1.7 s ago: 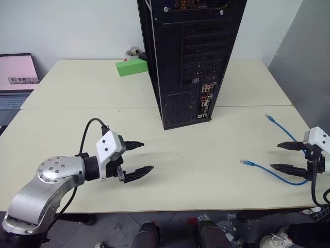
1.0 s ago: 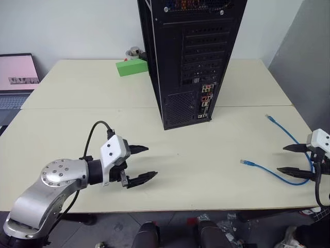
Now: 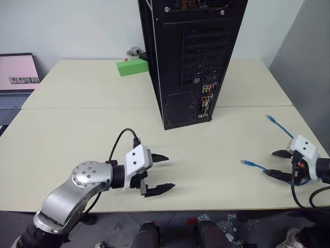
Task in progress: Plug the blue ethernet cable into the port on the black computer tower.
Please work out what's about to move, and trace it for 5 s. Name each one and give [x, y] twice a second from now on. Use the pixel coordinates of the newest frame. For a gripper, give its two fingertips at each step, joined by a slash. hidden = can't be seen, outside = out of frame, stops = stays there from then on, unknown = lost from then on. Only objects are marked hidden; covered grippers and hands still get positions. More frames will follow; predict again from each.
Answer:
blue ethernet cable: [284, 157] [284, 157] [284, 157] [284, 157] [283, 157] [278, 159] [276, 160] [276, 159] [261, 158] [241, 158] [236, 158]
left gripper: [169, 159]/[175, 184] [168, 159]/[175, 184] [167, 158]/[175, 183] [168, 156]/[176, 182] [169, 155]/[177, 180] [168, 152]/[176, 177] [168, 151]/[175, 175] [168, 151]/[176, 175] [173, 152]/[180, 176] [182, 154]/[187, 178] [182, 161]/[185, 173]
right gripper: [272, 153]/[262, 171] [266, 156]/[258, 174] [261, 157]/[253, 174] [256, 158]/[248, 175] [247, 161]/[241, 174] [240, 160]/[237, 168] [241, 161]/[238, 168] [247, 164]/[245, 171] [229, 162]/[228, 165] [201, 162]/[200, 165] [194, 163]/[193, 166]

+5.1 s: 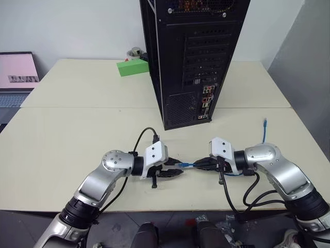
blue ethernet cable: [236, 158] [232, 157] [228, 156] [227, 155] [225, 155] [225, 154] [231, 149] [235, 143] [236, 138] [237, 136] [237, 136]
left gripper: [182, 163]/[184, 172] [180, 158]/[180, 166] [178, 153]/[176, 160] [177, 149]/[174, 156] [176, 145]/[173, 153] [175, 144]/[174, 152] [166, 136]/[172, 148] [162, 122]/[177, 133] [167, 113]/[183, 123] [171, 111]/[189, 122] [172, 110]/[191, 122]
right gripper: [193, 163]/[193, 166] [193, 155]/[191, 164] [193, 147]/[189, 162] [186, 145]/[181, 159] [179, 147]/[175, 156] [181, 147]/[178, 152] [193, 136]/[191, 140] [200, 123]/[198, 126] [206, 110]/[204, 113] [210, 105]/[208, 107] [210, 104]/[208, 106]

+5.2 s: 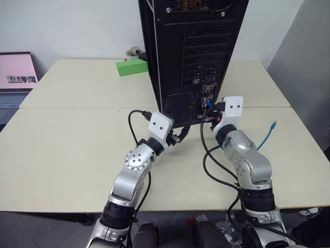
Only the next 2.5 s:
left gripper: [171, 110]/[190, 122] [171, 109]/[190, 121] [170, 109]/[190, 121] [169, 109]/[188, 122] [161, 113]/[177, 126] [153, 119]/[166, 132]
right gripper: [210, 104]/[208, 106] [209, 104]/[207, 106] [208, 102]/[206, 104] [208, 100]/[203, 105] [218, 102]/[205, 111] [229, 106]/[211, 116]

